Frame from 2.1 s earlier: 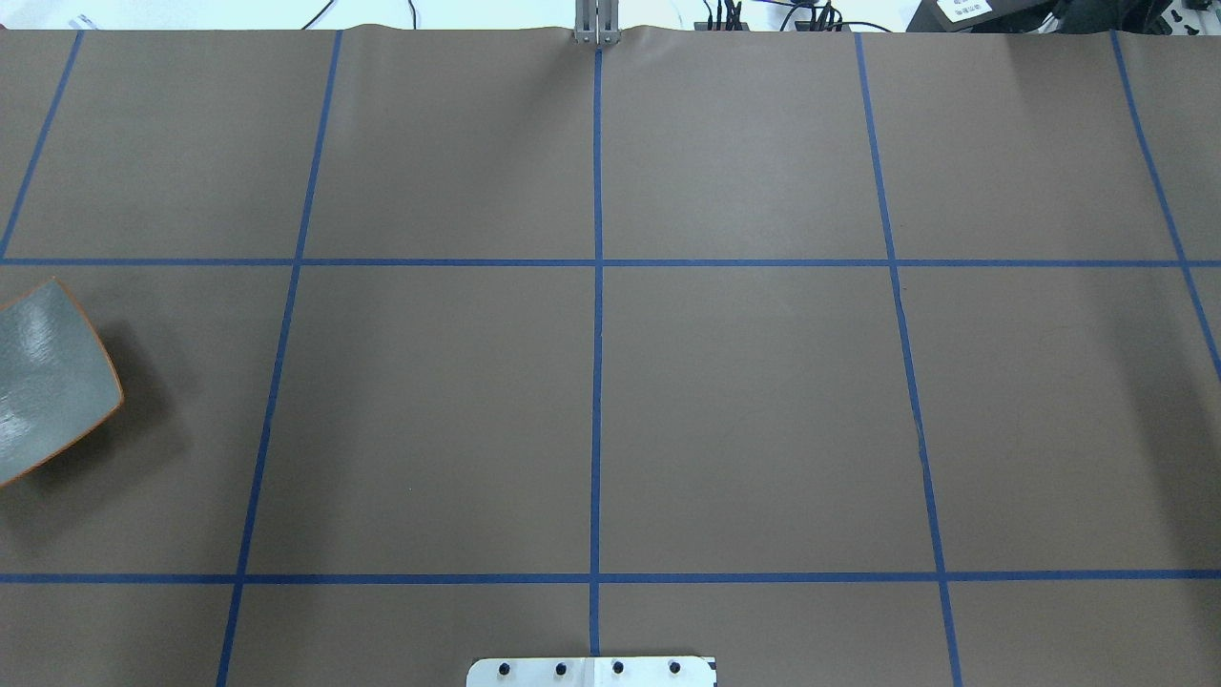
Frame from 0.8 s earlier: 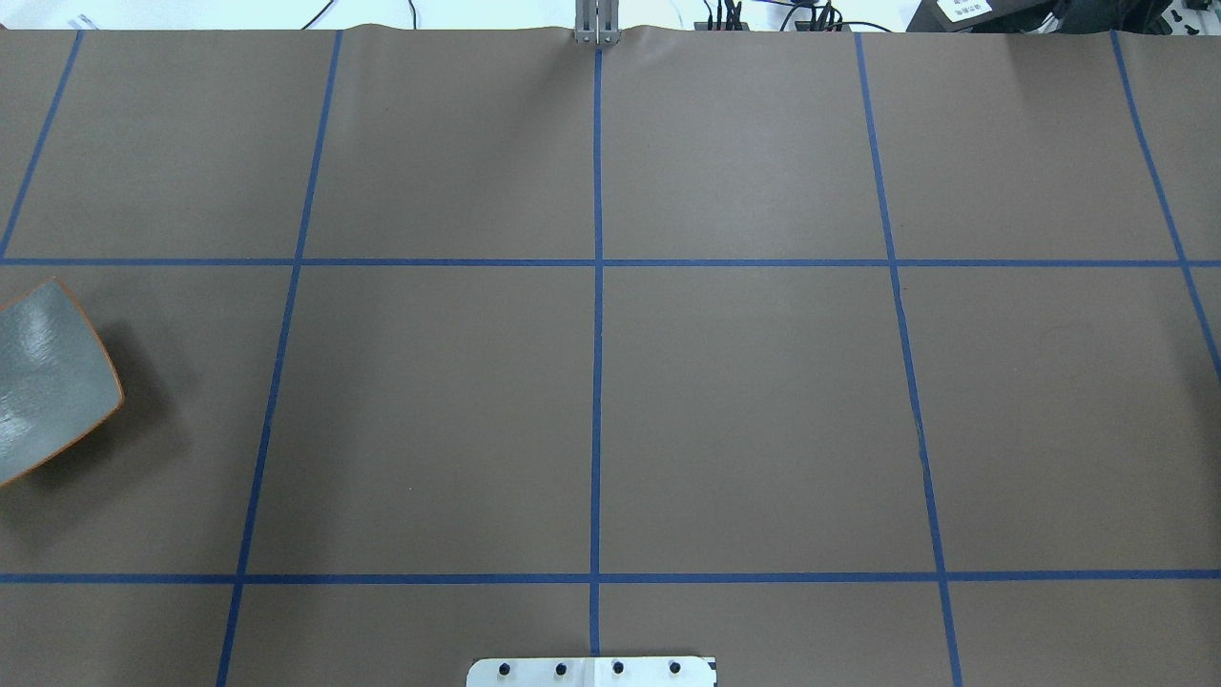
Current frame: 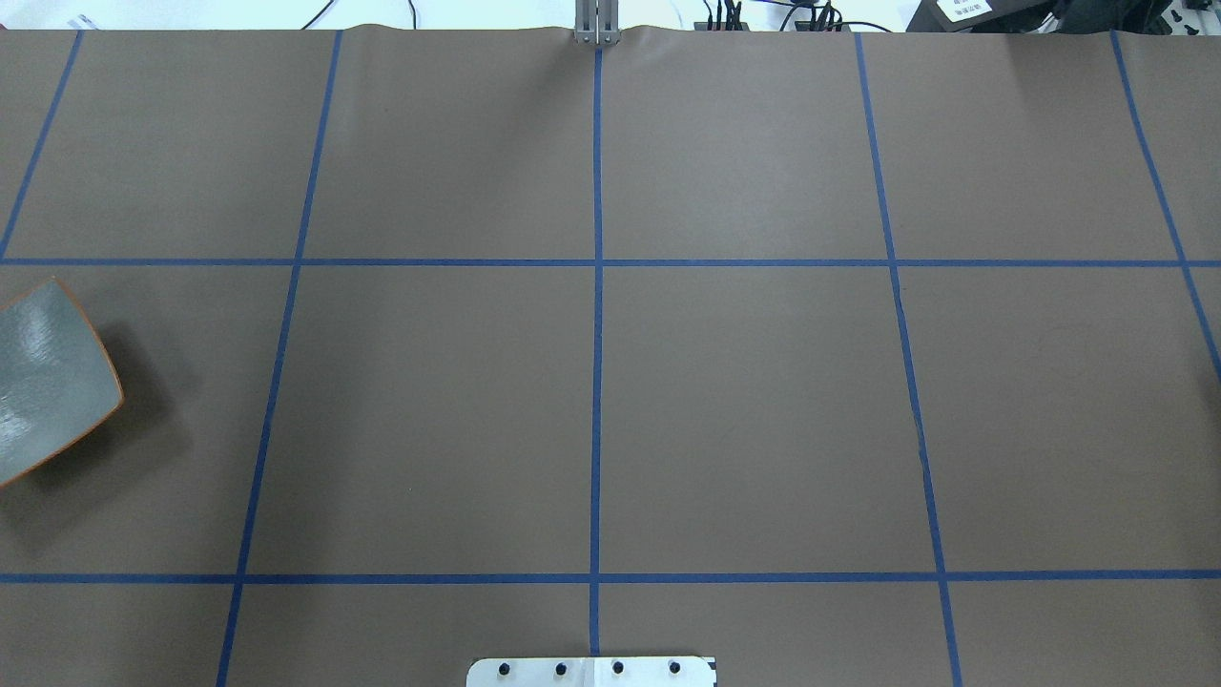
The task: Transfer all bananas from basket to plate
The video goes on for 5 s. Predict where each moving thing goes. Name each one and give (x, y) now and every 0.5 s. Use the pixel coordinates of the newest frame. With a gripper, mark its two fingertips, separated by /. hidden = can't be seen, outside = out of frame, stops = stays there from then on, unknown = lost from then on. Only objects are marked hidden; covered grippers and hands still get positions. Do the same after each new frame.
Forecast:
yellow banana with dark tip: hidden hidden hidden hidden hidden hidden (1112, 176) (1010, 182) (806, 196) (629, 211) (538, 231)
robot's left gripper: outside outside outside outside outside outside outside outside (97, 157)/(142, 165) (263, 214)/(306, 221) (371, 280)/(413, 300)
robot's right gripper: outside outside outside outside outside outside (1193, 162)/outside (992, 101)/(1022, 115) (779, 111)/(809, 131) (608, 143)/(642, 166) (527, 152)/(563, 179)

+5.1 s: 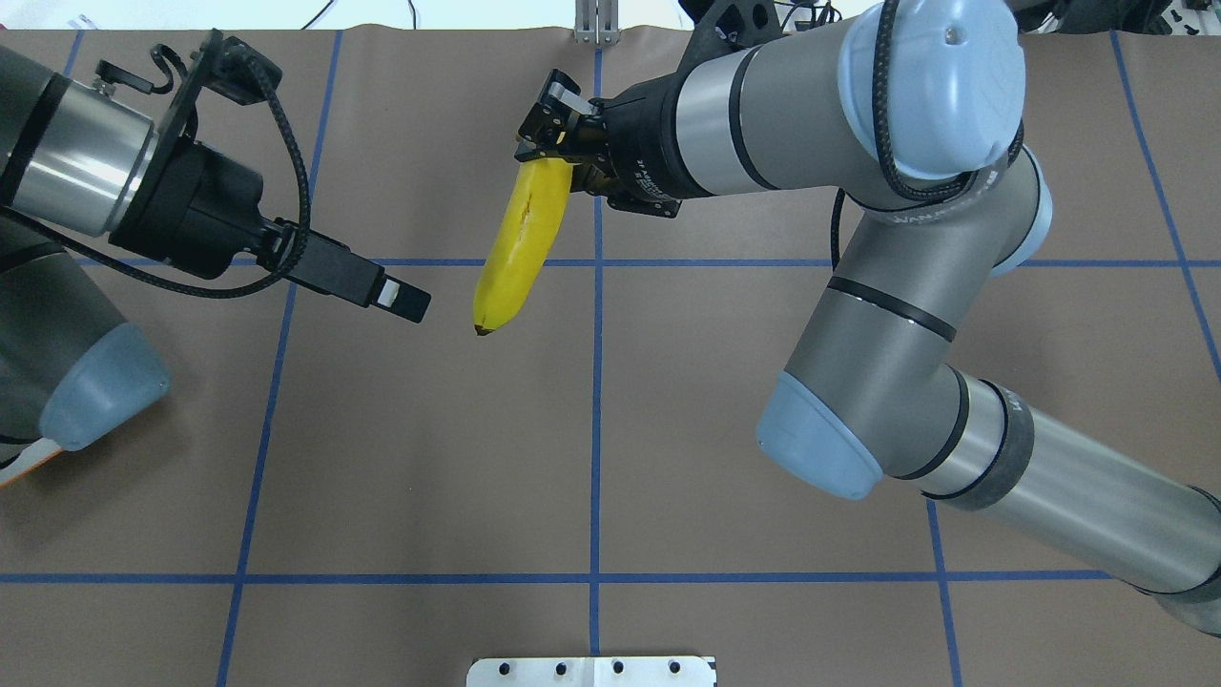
yellow banana with dark tip: (523, 235) (465, 255) (450, 259) (441, 260) (371, 271) (173, 299) (57, 324) (4, 343) hidden (23, 359) (31, 368)
robot's left gripper: (380, 287)/(422, 308) (420, 323)/(461, 351) (432, 327)/(469, 352) (451, 331)/(469, 342) (406, 341)/(423, 349) (194, 351)/(212, 354) (34, 405)/(55, 412) outside outside outside outside
robot's right gripper: (521, 153)/(556, 179) (467, 166)/(504, 194) (441, 182)/(479, 210) (435, 171)/(488, 210) (516, 133)/(598, 191) (725, 156)/(795, 191) (901, 168)/(968, 186) (1068, 191)/(1134, 192) (1165, 229)/outside outside outside

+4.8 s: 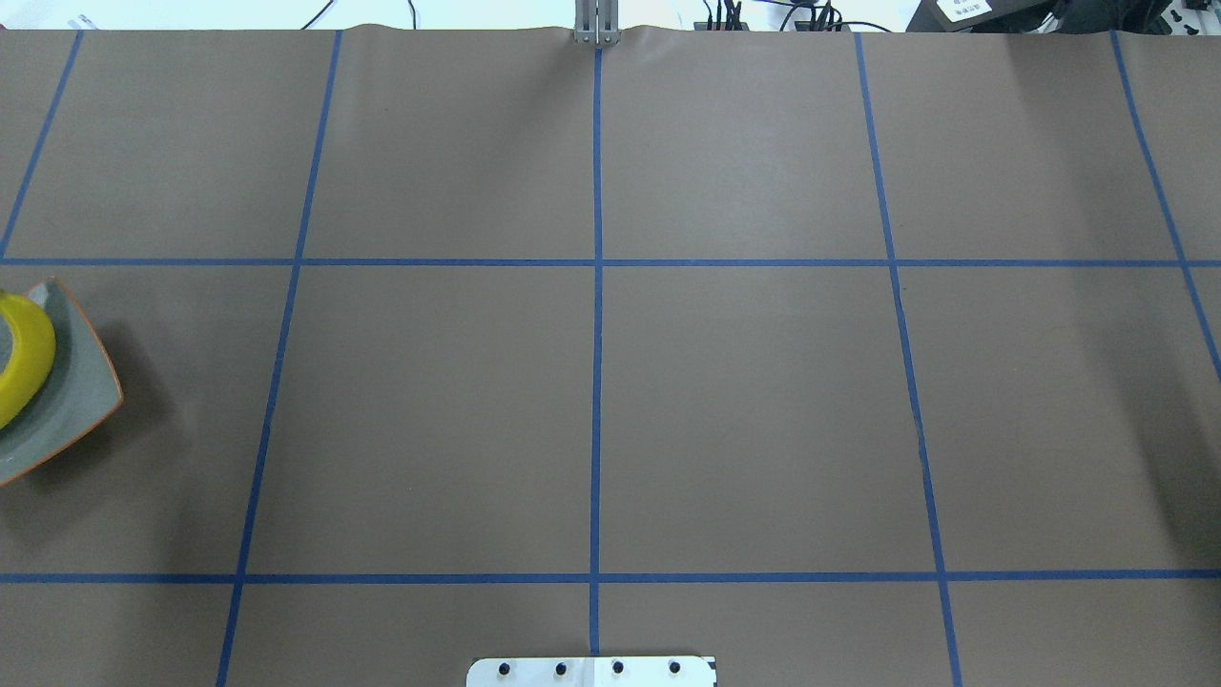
robot's left gripper: outside outside outside outside outside outside outside outside outside outside outside/(5, 309)

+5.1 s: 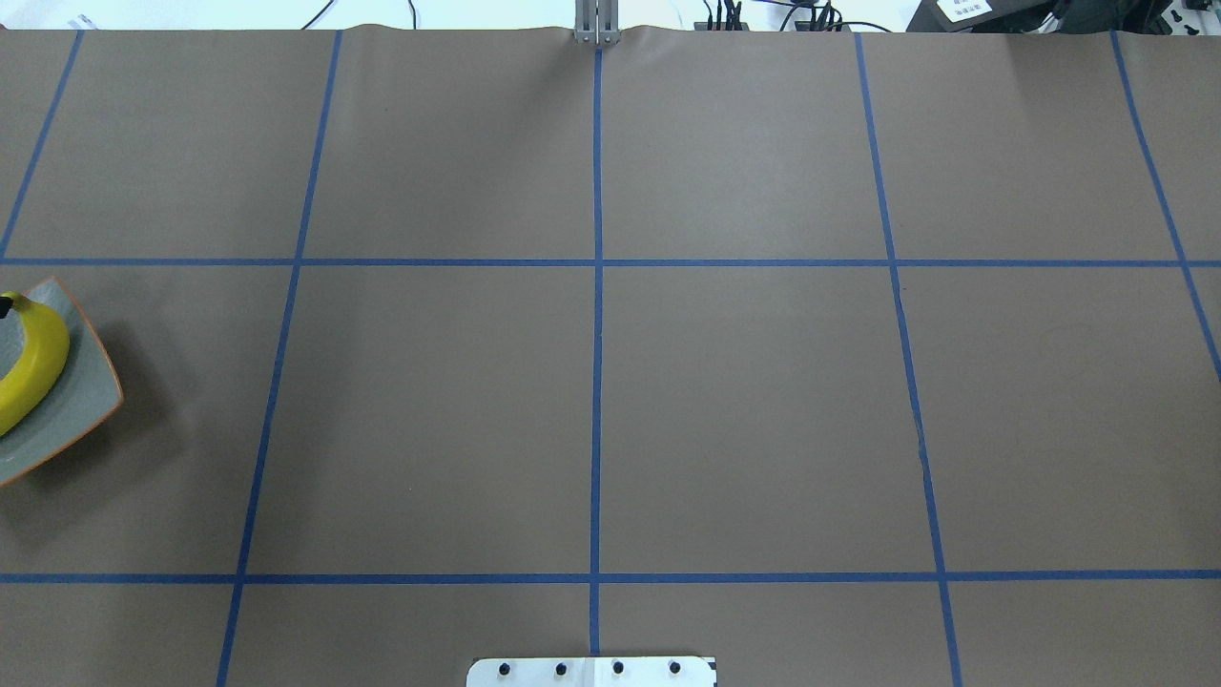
greenish-yellow banana: hidden hidden (1200, 129) (949, 83) (780, 134) (673, 186) (585, 232) (544, 243) (513, 253) (511, 268) (521, 287)
robot's left gripper: outside/(7, 307) outside/(34, 275) (63, 183)/(118, 204) (236, 172)/(288, 169) (361, 195)/(415, 187) (421, 254)/(474, 255) (449, 287)/(501, 294) (456, 294)/(508, 303) (457, 295)/(509, 305) (483, 312)/(514, 319) (506, 344)/(526, 351)
robot's right gripper: outside outside (1211, 39)/outside (938, 21)/(963, 38) (760, 75)/(787, 91) (639, 154)/(668, 167) (562, 173)/(593, 191) (534, 181)/(566, 203) (501, 193)/(535, 216) (497, 198)/(530, 221) (495, 184)/(540, 215)

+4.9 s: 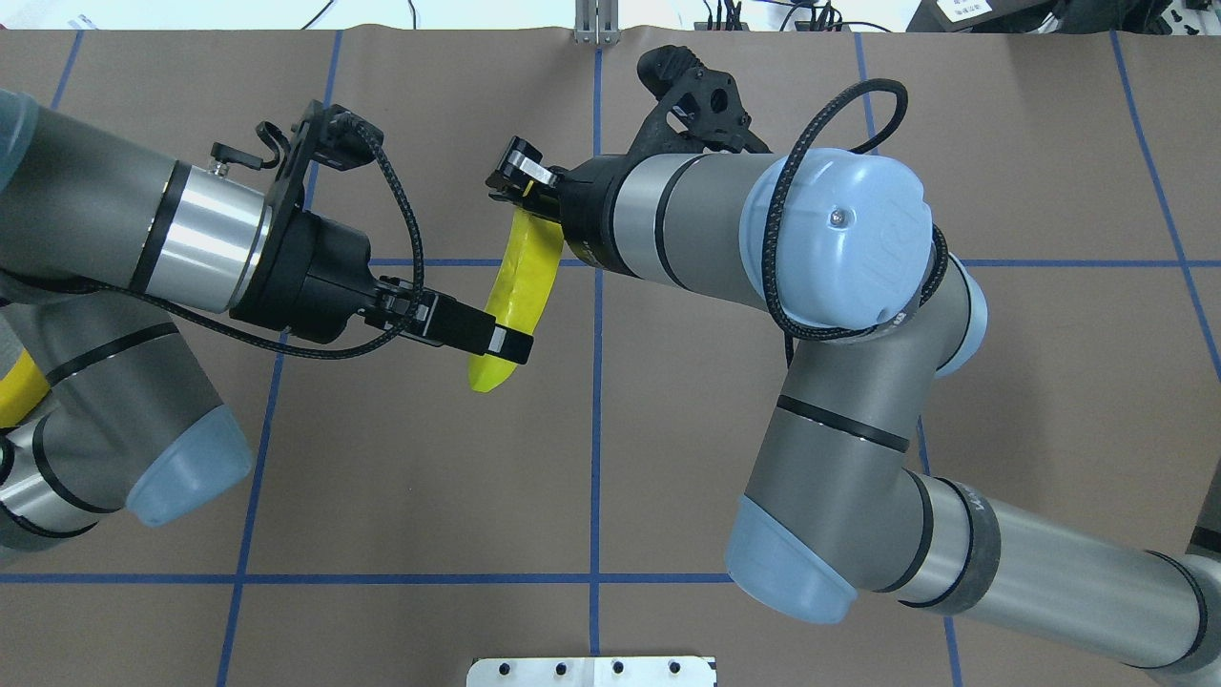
greenish-yellow banana: (521, 286) (501, 288) (385, 275) (214, 280) (55, 305) (9, 311) (32, 356) (43, 400) stops
robot's left gripper: (506, 342)/(526, 349) (493, 350)/(513, 356) (380, 331)/(399, 334) (173, 334)/(191, 342) outside/(19, 400) outside outside outside outside outside outside/(6, 348)
robot's right gripper: (496, 189)/(537, 216) (501, 157)/(583, 211) (651, 146)/(726, 187) (812, 130)/(886, 155) (968, 123)/(1046, 129) (1055, 126)/(1134, 124) (1063, 124)/(1141, 122) (1066, 121)/(1145, 120) (1074, 124)/(1152, 123) outside outside

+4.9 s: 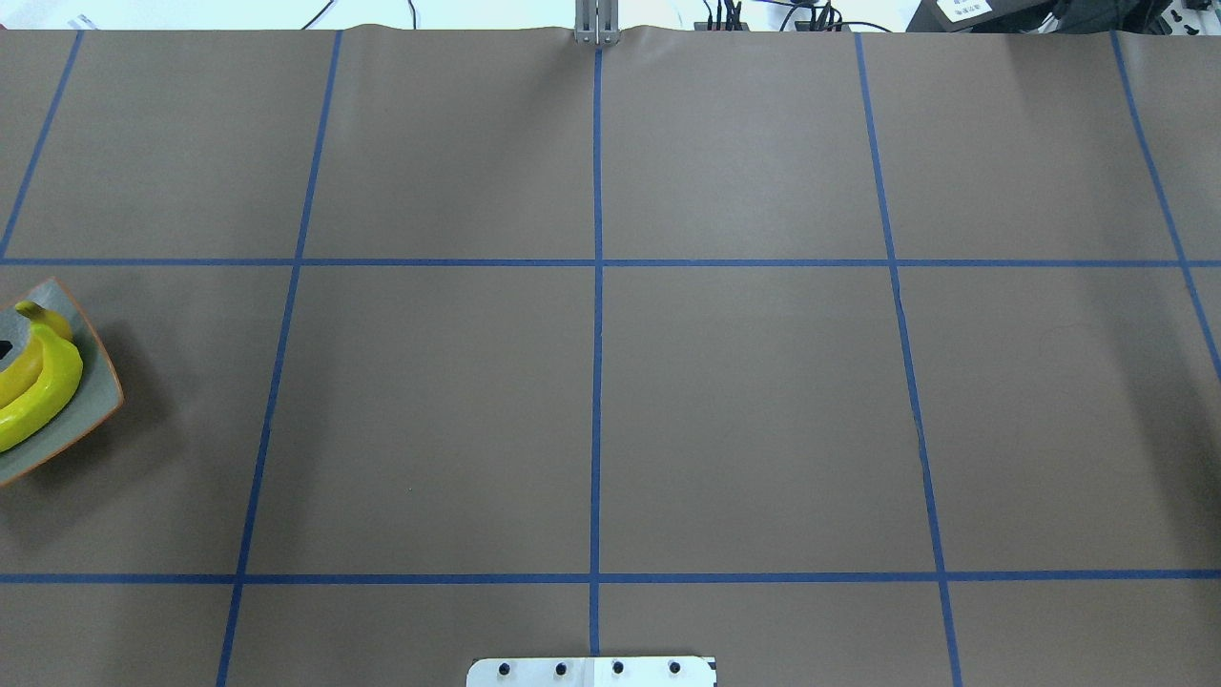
robot's left gripper: outside/(6, 349) outside/(9, 344) outside/(11, 341) outside/(17, 334) outside/(21, 330) outside/(19, 328) outside/(17, 329) outside/(16, 332) outside/(34, 315) (41, 210)/(97, 246) (191, 188)/(245, 193)
robot's right gripper: outside outside outside outside outside outside outside outside outside outside (1056, 136)/(1088, 134)

